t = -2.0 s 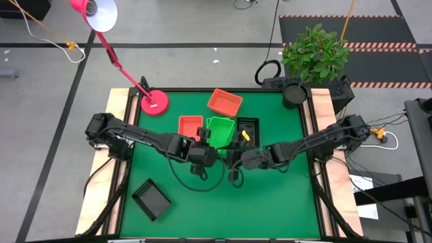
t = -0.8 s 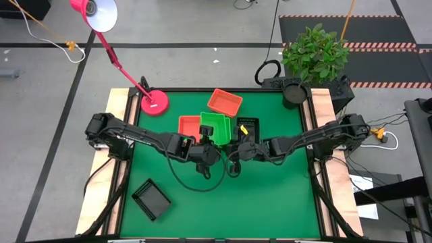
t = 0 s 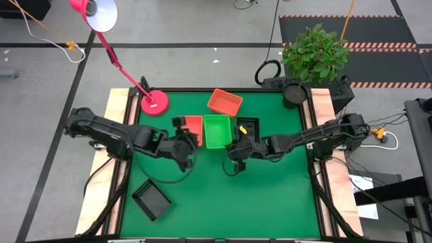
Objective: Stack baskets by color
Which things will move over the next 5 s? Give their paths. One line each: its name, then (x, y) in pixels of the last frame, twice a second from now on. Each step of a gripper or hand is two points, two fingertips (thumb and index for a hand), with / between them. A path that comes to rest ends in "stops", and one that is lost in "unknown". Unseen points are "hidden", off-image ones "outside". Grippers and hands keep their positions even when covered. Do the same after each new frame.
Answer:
robot's left gripper: (198, 135)/(199, 141) (187, 133)/(188, 137) (188, 132)/(189, 137) (189, 132)/(190, 137) (189, 132)/(190, 137) (189, 132)/(190, 137) (189, 133)/(190, 137) (190, 133)/(191, 137) (191, 133)/(192, 138) (182, 166)/(182, 171) (167, 206)/(167, 211)

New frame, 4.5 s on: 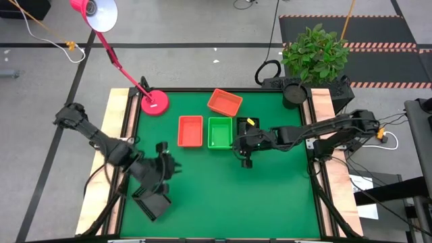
black plastic basket: (151, 200) (151, 200) (151, 200) (154, 193) (164, 171) (180, 139) (203, 130) (214, 128) (220, 131) (226, 131) (232, 129)
robot's left gripper: (182, 166)/(182, 171) (167, 206)/(167, 211) (160, 212)/(163, 226) (158, 211)/(159, 216) (161, 186)/(161, 187) (181, 157)/(181, 157) (202, 145)/(202, 145) (210, 145)/(210, 145) (216, 148)/(216, 149) (219, 150)/(219, 151) (218, 145)/(218, 156)
robot's right gripper: (229, 148)/(229, 146) (231, 150)/(231, 147) (231, 154)/(231, 151) (231, 154)/(231, 152) (224, 153)/(225, 150) (224, 150)/(224, 147) (221, 156)/(221, 153) (221, 149)/(222, 141) (221, 150)/(222, 143) (222, 147)/(222, 147) (228, 146)/(228, 145)

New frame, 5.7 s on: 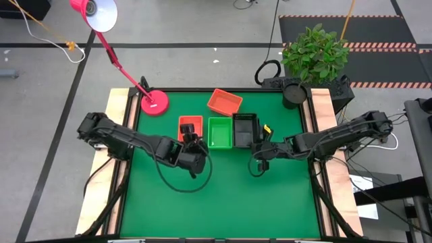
human hand: outside outside outside outside outside outside outside outside (184, 242)/(188, 237) (190, 241)/(198, 227) (193, 239)/(202, 227)
robot's left gripper: (202, 137)/(203, 144) (204, 137)/(205, 144) (204, 138)/(205, 144) (204, 138)/(205, 144) (204, 138)/(205, 144) (206, 136)/(207, 142) (224, 111)/(226, 117) (224, 94)/(227, 99) (209, 92)/(209, 98) (211, 96)/(208, 100) (210, 99)/(206, 103)
robot's right gripper: (246, 145)/(246, 145) (250, 143)/(250, 143) (248, 143)/(248, 143) (249, 143)/(249, 143) (249, 144)/(250, 143) (248, 145)/(249, 140) (253, 135)/(254, 130) (257, 130)/(258, 125) stops

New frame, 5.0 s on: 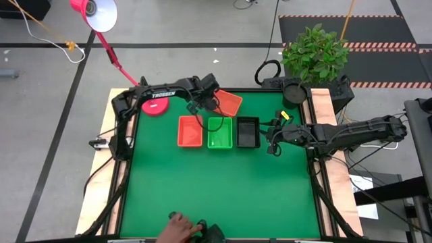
orange plastic basket: (225, 103) (223, 98) (222, 94) (218, 94) (206, 97) (198, 112) (192, 123) (189, 123) stops
human hand: (193, 239)/(202, 227) (196, 238)/(204, 227) (196, 239)/(204, 230) (192, 242)/(199, 238) outside outside outside outside outside outside outside
robot's left gripper: (210, 99)/(206, 103) (212, 101)/(208, 103) (211, 102)/(210, 103) (209, 98)/(209, 99) (197, 101)/(197, 101) (189, 122)/(189, 122) (185, 140)/(185, 141) (182, 133)/(182, 133) (188, 137)/(188, 137) (191, 139)/(191, 139) (191, 137)/(191, 138)

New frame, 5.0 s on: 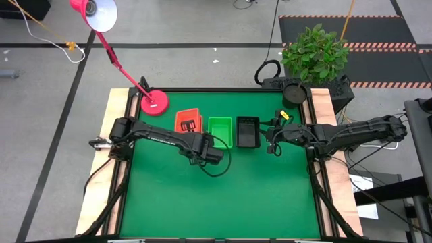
robot's left gripper: (191, 137)/(191, 138) (194, 138)/(195, 142) (194, 141)/(194, 143) (192, 139)/(192, 142) (197, 139)/(197, 143) (200, 127)/(200, 127) (181, 126)/(181, 126) (178, 135)/(178, 136) (177, 136)/(177, 137) (172, 136)/(172, 136) (171, 140)/(171, 140)
robot's right gripper: (256, 128)/(258, 122) (256, 128)/(258, 122) (256, 128)/(258, 122) (256, 128)/(258, 122) (257, 128)/(258, 122) (263, 129)/(263, 128) (262, 134)/(262, 134) (260, 142)/(260, 142) (264, 145)/(264, 145) (267, 144)/(267, 144) (269, 144)/(269, 144)

